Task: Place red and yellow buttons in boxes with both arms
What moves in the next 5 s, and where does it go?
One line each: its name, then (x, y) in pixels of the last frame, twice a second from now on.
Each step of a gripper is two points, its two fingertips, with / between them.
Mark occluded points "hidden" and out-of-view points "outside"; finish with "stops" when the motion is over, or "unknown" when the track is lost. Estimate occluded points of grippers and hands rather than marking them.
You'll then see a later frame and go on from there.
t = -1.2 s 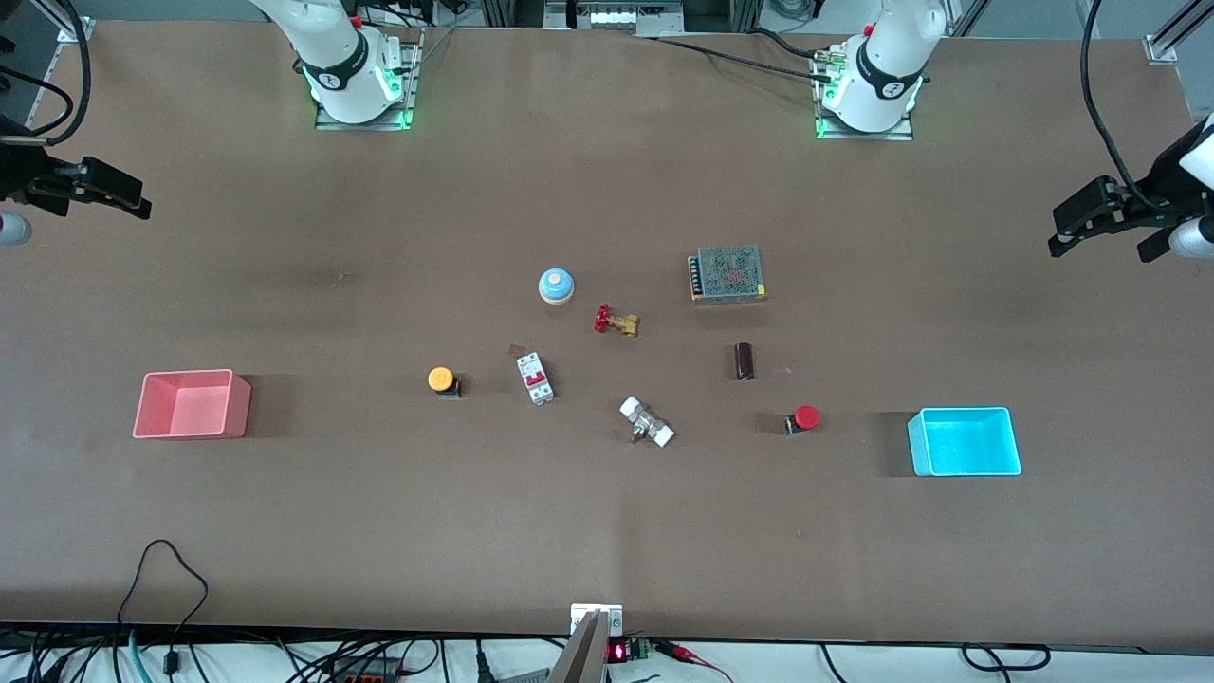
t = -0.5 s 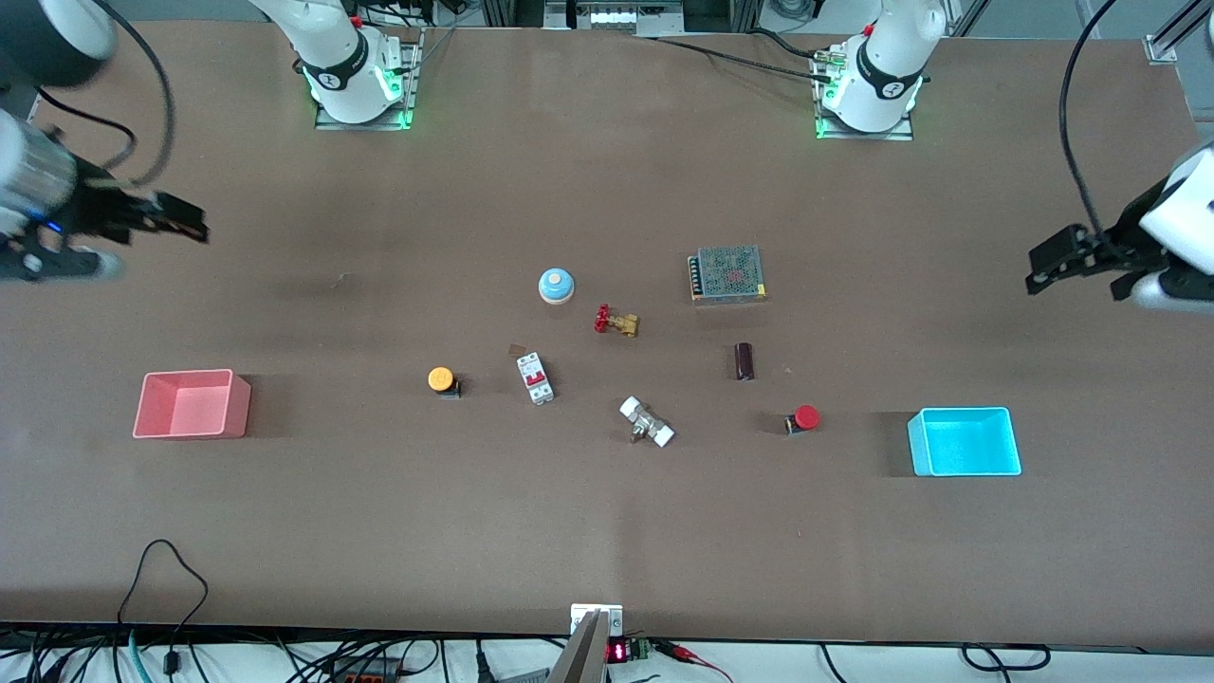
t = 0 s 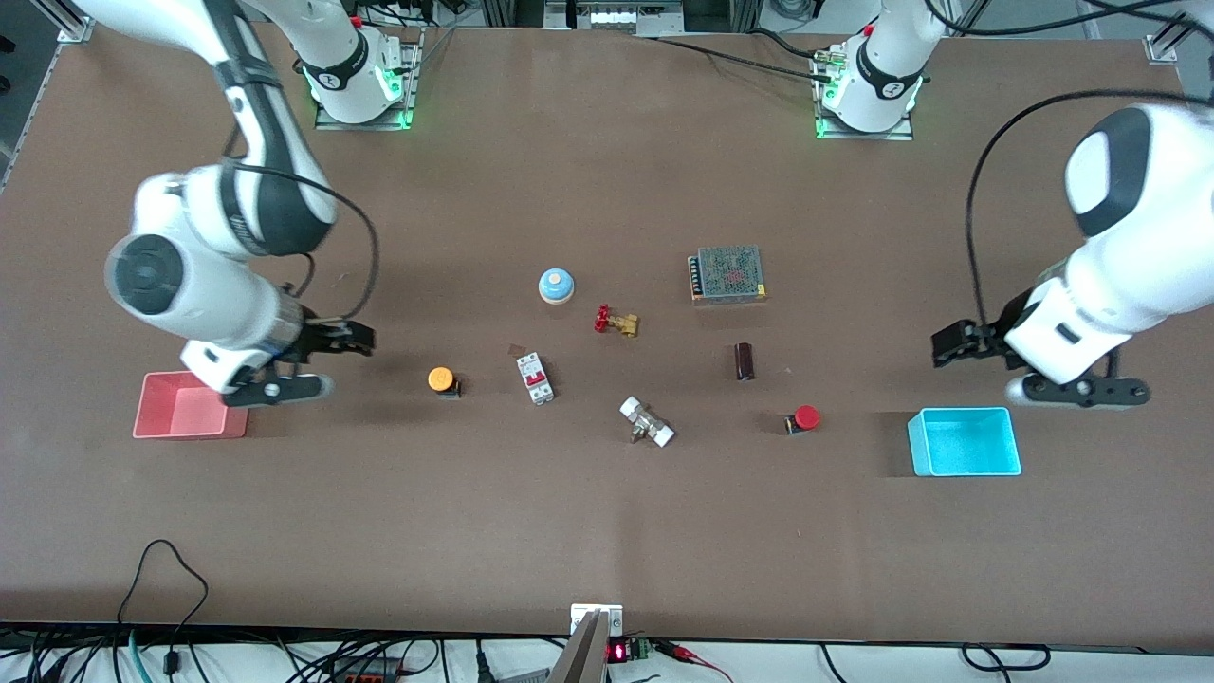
yellow push button: (444, 381) (444, 381) (444, 381) (444, 381) (444, 381) (444, 381) (417, 390) (317, 397) (214, 393) (162, 391) (180, 400)
red push button: (802, 419) (802, 419) (802, 419) (802, 419) (802, 419) (802, 419) (831, 430) (894, 441) (945, 441) (968, 437) (961, 438)
robot's left gripper: (940, 359)/(1007, 362) (854, 399)/(913, 395) (802, 418)/(856, 409) (776, 419)/(827, 409) (782, 417)/(821, 409) (789, 418)/(816, 412) (806, 427)/(828, 422) (882, 437)/(906, 433) (959, 437)/(985, 437) (954, 430)/(978, 429) (951, 433)/(976, 433)
robot's right gripper: (303, 356)/(360, 349) (392, 381)/(446, 372) (398, 390)/(450, 383) (414, 384)/(465, 377) (418, 384)/(468, 377) (430, 384)/(460, 381) (429, 392)/(453, 390) (309, 397)/(336, 399) (171, 382)/(200, 384) (160, 389)/(187, 390) (179, 397)/(205, 398)

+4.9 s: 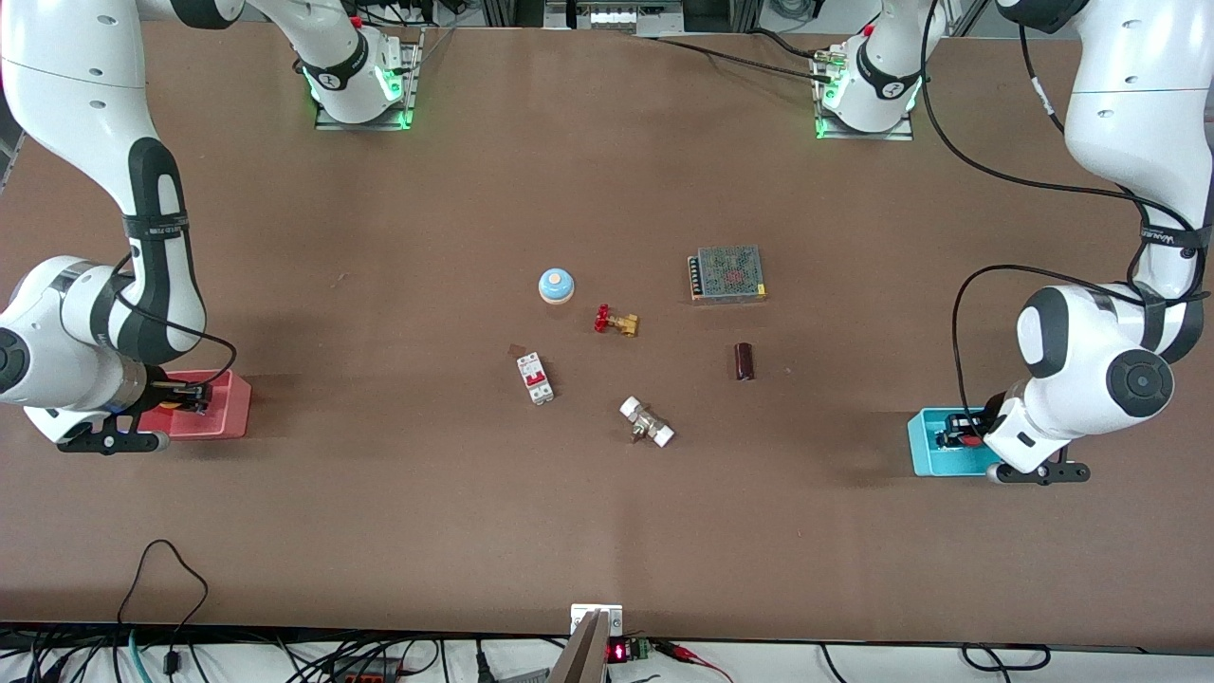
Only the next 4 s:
robot's left gripper: (951, 433)/(975, 432) (947, 443)/(992, 442) (978, 436)/(1042, 437) (1027, 362)/(1104, 364) (1039, 305)/(1121, 307) (1036, 278)/(1117, 282) (1054, 257)/(1139, 261) stops
robot's right gripper: (177, 397)/(203, 398) (189, 396)/(214, 397) (186, 398)/(211, 399) (184, 402)/(217, 404) (152, 400)/(208, 402) (135, 354)/(197, 352) (121, 309)/(186, 303) (89, 289)/(158, 285) (65, 262)/(141, 266)

